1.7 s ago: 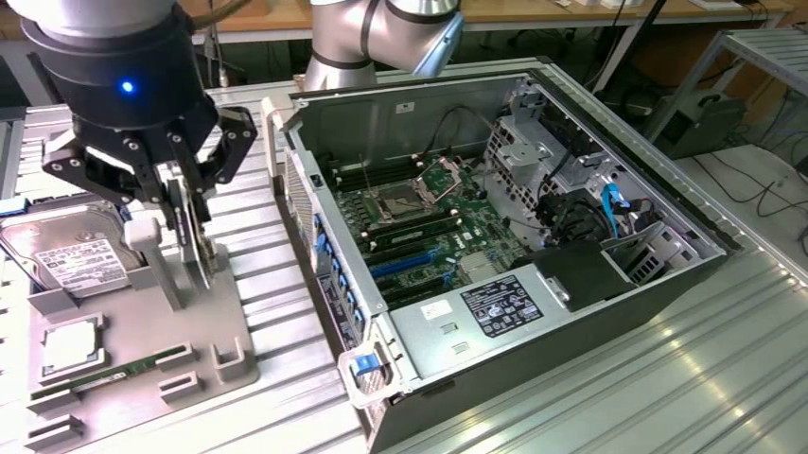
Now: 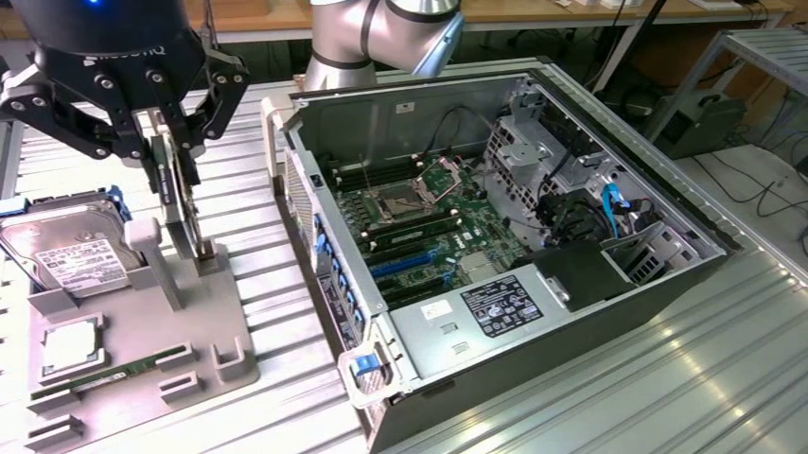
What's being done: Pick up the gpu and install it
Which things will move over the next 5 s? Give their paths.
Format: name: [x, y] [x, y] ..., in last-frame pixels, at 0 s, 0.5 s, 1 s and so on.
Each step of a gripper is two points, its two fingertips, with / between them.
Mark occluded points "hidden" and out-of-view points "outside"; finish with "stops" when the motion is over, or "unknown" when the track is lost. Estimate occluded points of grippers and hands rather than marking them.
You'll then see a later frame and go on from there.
graphics card with black cooler: [175, 185] [182, 184] [189, 182] [195, 180] [206, 178] [221, 174] [234, 172] [247, 169] [263, 167] [278, 164] [291, 163]
gripper: [189, 178]/[163, 183] [189, 178]/[163, 183] [190, 177]/[165, 183] [203, 175]/[179, 180] [219, 172]/[195, 177] [232, 170]/[209, 175] [245, 168]/[222, 173] [259, 165]/[237, 170] [272, 163]/[250, 168] [285, 161]/[263, 165] [298, 158]/[277, 163]

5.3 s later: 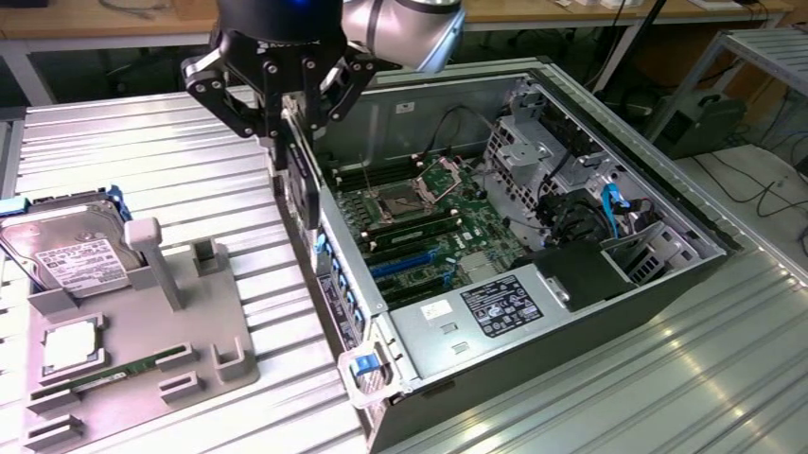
graphics card with black cooler: [299, 161] [307, 161] [318, 159] [327, 158] [349, 154] [365, 152] [381, 150] [396, 147] [412, 144] [428, 141] [445, 138]
gripper: [304, 157]/[283, 162] [313, 156]/[293, 160] [321, 154]/[301, 158] [331, 152]/[311, 156] [351, 149]/[332, 152] [365, 146]/[347, 150] [380, 144]/[361, 147] [397, 141]/[380, 144] [412, 138]/[394, 141] [428, 135]/[411, 138] [444, 132]/[427, 135]

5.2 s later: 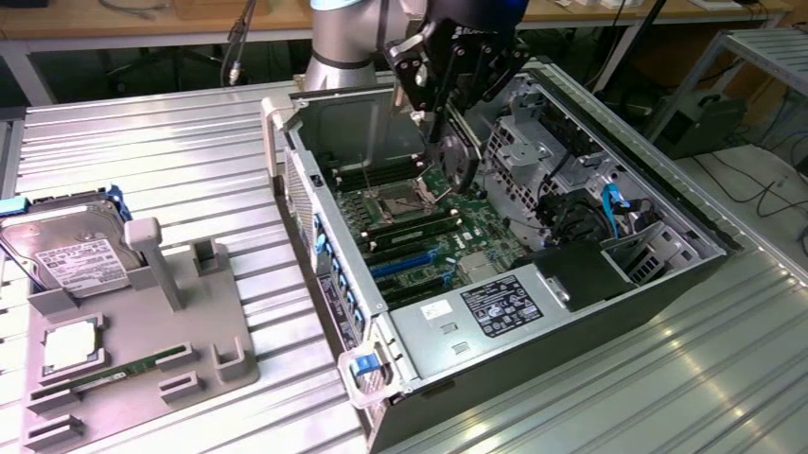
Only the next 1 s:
graphics card with black cooler: [452, 136] [466, 134] [475, 132]
gripper: [449, 132]/[433, 134] [463, 129]/[447, 132] [475, 127]/[460, 129]

